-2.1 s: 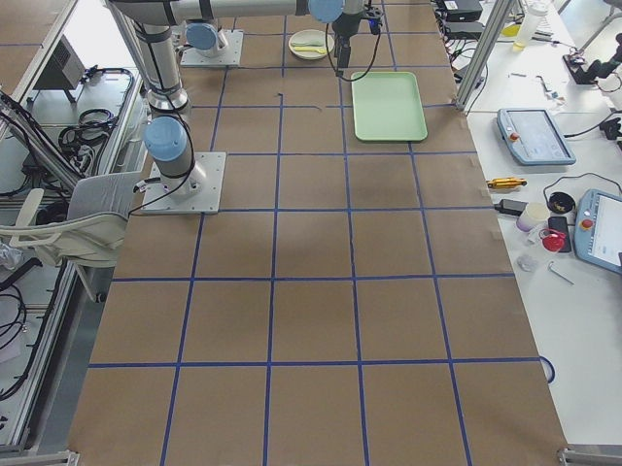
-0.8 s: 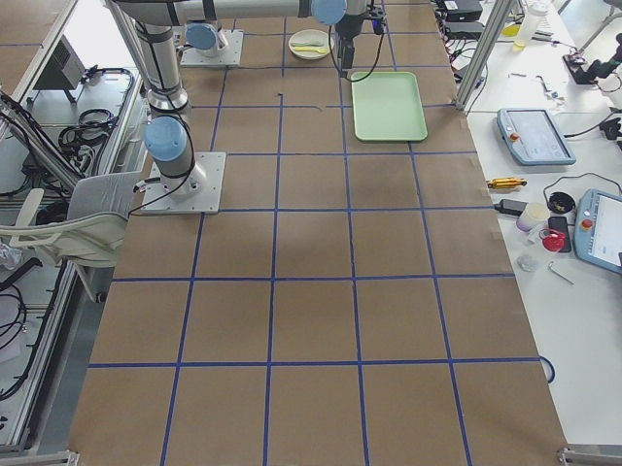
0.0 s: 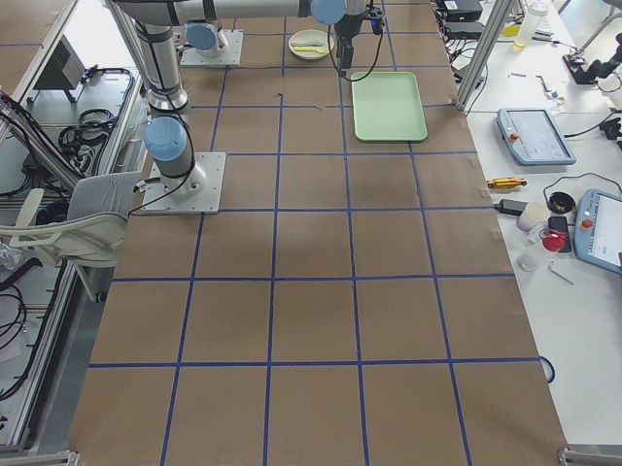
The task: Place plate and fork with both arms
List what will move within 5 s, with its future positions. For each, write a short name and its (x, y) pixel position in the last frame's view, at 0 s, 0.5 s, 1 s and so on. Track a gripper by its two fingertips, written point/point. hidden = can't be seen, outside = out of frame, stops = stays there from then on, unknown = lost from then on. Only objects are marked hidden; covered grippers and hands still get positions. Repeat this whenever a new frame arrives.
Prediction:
white round plate: (311, 44) (311, 44) (311, 44) (311, 44) (311, 44) (311, 44) (311, 44) (311, 44) (311, 44) (321, 38) (332, 33)
robot's left gripper: outside outside/(335, 1) outside/(334, 2) outside outside outside/(331, 6) (319, 16)/(322, 26) (312, 25)/(313, 33) (311, 26)/(311, 31) (310, 27)/(310, 29) (322, 16)/(322, 17)

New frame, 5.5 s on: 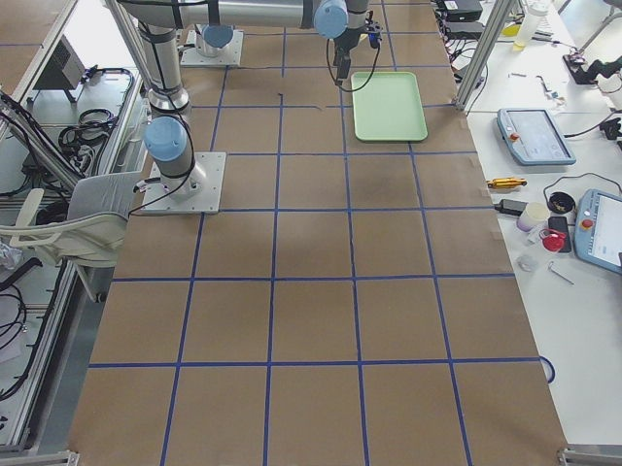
white round plate: (343, 26) (365, 53) (387, 80) (392, 92) (391, 97) stops
yellow plastic fork: hidden hidden (391, 93) (391, 100) (390, 105) stops
pale green spoon: hidden hidden (388, 87) (388, 94) (388, 98) stops
robot's left gripper: (340, 16)/(341, 16) (365, 39)/(366, 39) (380, 65)/(381, 65) (384, 82)/(384, 82) (383, 85)/(383, 86) (383, 75)/(386, 79) (373, 39)/(376, 50) (353, 14)/(355, 26) (338, 10)/(340, 22) (336, 10)/(338, 22) (333, 12)/(335, 24)
robot's right gripper: (336, 66)/(337, 84) (336, 67)/(338, 85) (336, 67)/(337, 85) (336, 67)/(337, 86) (336, 67)/(338, 85) (343, 66)/(345, 84) (371, 77)/(372, 96) (388, 90)/(388, 107) (392, 95)/(391, 108) (393, 98)/(391, 109) (390, 103)/(389, 111)

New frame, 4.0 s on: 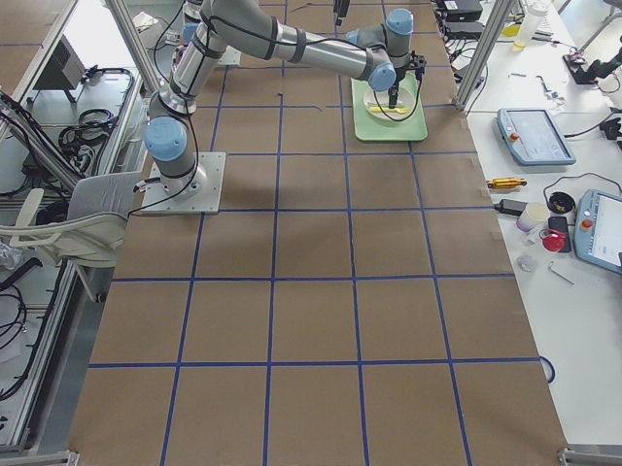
yellow plastic fork: (389, 110) (389, 110) (389, 110) (389, 110) (389, 110) (389, 110) (389, 109) (393, 108) (396, 106) (399, 107) (396, 122)
robot's right gripper: (392, 95)/(391, 108) (393, 98)/(391, 109) (390, 103)/(389, 111) (387, 104)/(386, 113) (385, 104)/(385, 113) (386, 105)/(385, 114) (385, 107)/(384, 115) (385, 109)/(385, 111) (389, 99)/(389, 101) (392, 111)/(392, 113) (389, 123)/(389, 125)

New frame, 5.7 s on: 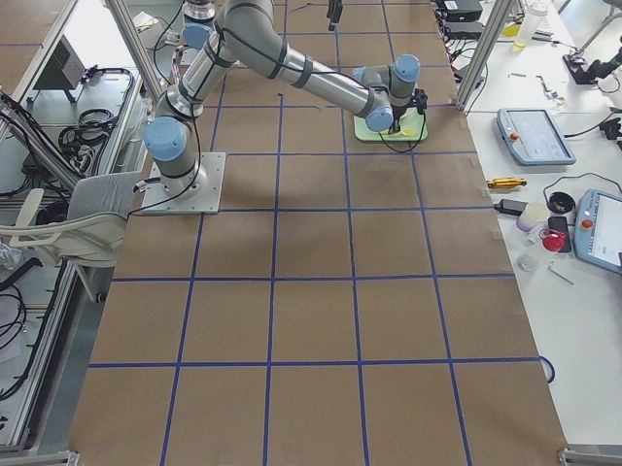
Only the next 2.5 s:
robot's left gripper: (330, 15)/(332, 27) (331, 15)/(332, 27) (333, 3)/(335, 16) outside/(336, 8) stops
robot's right gripper: (389, 125)/(390, 133) (380, 107)/(382, 126) (361, 84)/(363, 103) (347, 66)/(349, 85) stops

